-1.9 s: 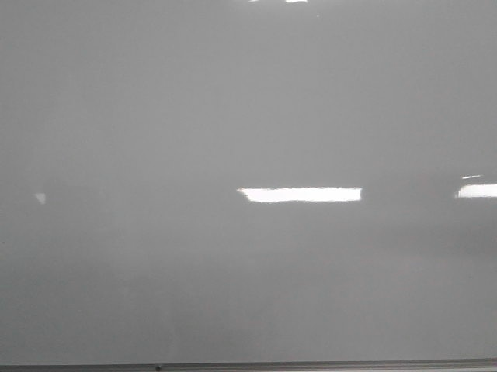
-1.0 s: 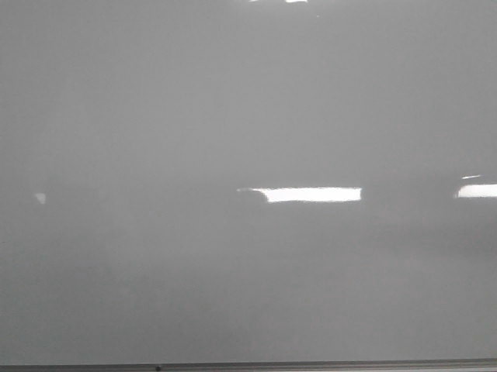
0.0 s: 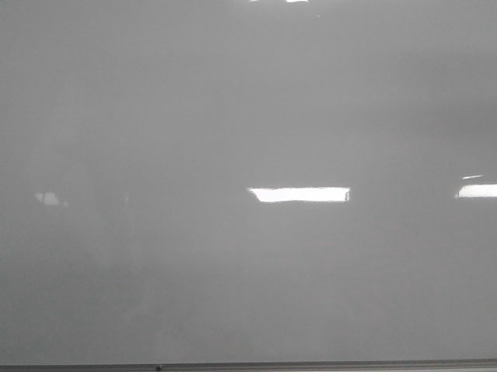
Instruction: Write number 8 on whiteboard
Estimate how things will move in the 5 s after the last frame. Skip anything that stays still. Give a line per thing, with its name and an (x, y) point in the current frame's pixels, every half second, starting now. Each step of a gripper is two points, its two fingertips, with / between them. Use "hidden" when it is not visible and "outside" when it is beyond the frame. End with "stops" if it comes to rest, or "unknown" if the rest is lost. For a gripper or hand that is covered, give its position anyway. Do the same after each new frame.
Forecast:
black whiteboard marker with red ball taped on: hidden hidden hidden hidden hidden hidden hidden hidden (73, 71) (185, 83) (240, 118)
left gripper: outside outside outside outside outside outside outside outside (45, 124)/(56, 109) (143, 148)/(158, 129) (194, 179)/(211, 161)
right gripper: outside outside outside outside outside outside outside outside outside (463, 103)/(466, 81) (345, 119)/(334, 66)

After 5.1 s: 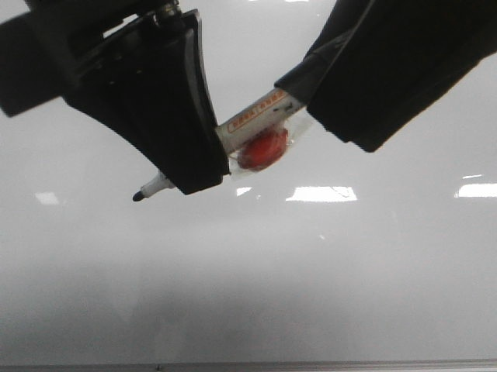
black whiteboard marker with red ball taped on: (250, 124) (254, 124) (264, 129) (444, 38) (449, 23) (419, 11) (387, 22) (352, 52) (350, 68) (363, 54) (365, 50)
left gripper: (203, 184)/(221, 167) (199, 173)/(217, 147) (187, 154)/(204, 108) (37, 3)/(45, 0) outside outside outside outside outside outside outside
right gripper: (323, 122)/(309, 64) (298, 114)/(282, 79) (309, 111)/(290, 83) (486, 17)/(473, 3) (490, 13)/(481, 0) (457, 9)/(449, 0) (416, 21)/(407, 10) (373, 49)/(363, 34) (370, 65)/(361, 48) (395, 42)/(382, 26) (424, 31)/(405, 15)

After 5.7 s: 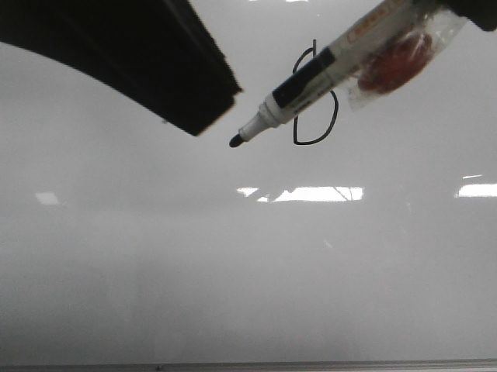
black whiteboard marker with red ball taped on: (368, 45) (274, 37) (180, 29) (123, 24) hidden hidden hidden hidden hidden hidden hidden
left gripper: (210, 121)/(235, 91) (167, 102)/(187, 77) (124, 84)/(140, 63) (99, 73)/(111, 54) outside outside outside outside outside outside outside

